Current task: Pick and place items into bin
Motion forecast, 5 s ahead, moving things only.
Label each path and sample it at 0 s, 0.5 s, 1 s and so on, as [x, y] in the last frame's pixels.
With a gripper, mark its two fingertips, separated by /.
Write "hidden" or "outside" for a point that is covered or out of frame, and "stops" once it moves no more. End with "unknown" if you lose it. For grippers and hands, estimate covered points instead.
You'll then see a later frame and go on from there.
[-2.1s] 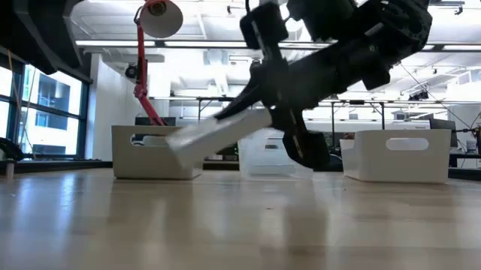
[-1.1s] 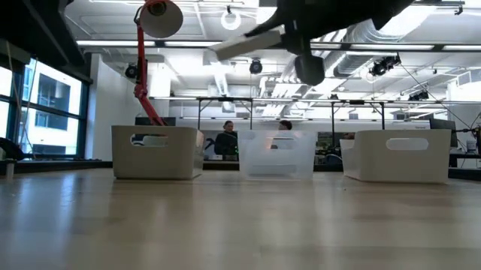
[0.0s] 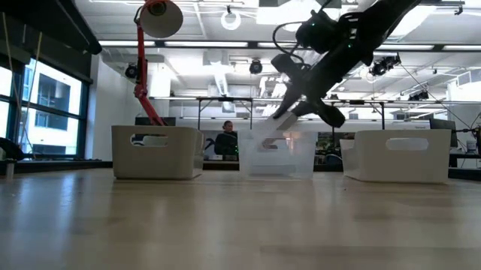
white rectangular box: [271, 133] [271, 145] [270, 156] [270, 160] stops
robot's left gripper: [103, 34]/[92, 29] [114, 35]/[107, 31] [117, 36]/[111, 32] [118, 36]/[111, 31] outside outside outside/[201, 5] [210, 9]/[216, 3] [180, 17]/[184, 13] [133, 19]/[136, 13] [138, 18]/[138, 9]
robot's right gripper: [274, 117]/[277, 120] [279, 123]/[283, 127] [276, 121]/[286, 130] [276, 120]/[285, 129] [284, 63]/[289, 74] [328, 21]/[330, 31] outside outside outside outside/[387, 1] outside

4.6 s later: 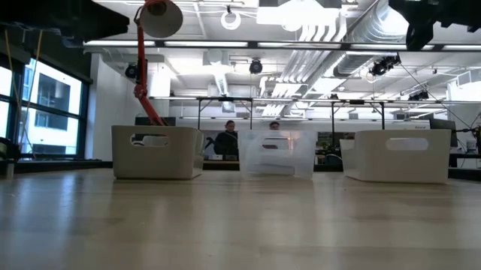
robot's left gripper: [130, 17]/[132, 10] [139, 22]/[139, 15] [126, 17]/[127, 10] [122, 23]/[124, 17] [123, 25]/[124, 19] [124, 28]/[125, 22] [127, 36]/[122, 31] [120, 36]/[104, 31] [108, 29]/[83, 24] stops
robot's right gripper: outside/[386, 1] outside outside outside outside/[385, 9] [383, 19]/[373, 33] [383, 43]/[373, 56] [385, 57]/[374, 70] stops

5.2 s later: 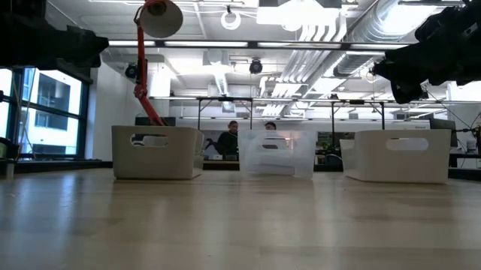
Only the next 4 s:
robot's left gripper: [108, 29]/[84, 24] [108, 29]/[84, 24] [116, 36]/[97, 33] [119, 39]/[102, 36] stops

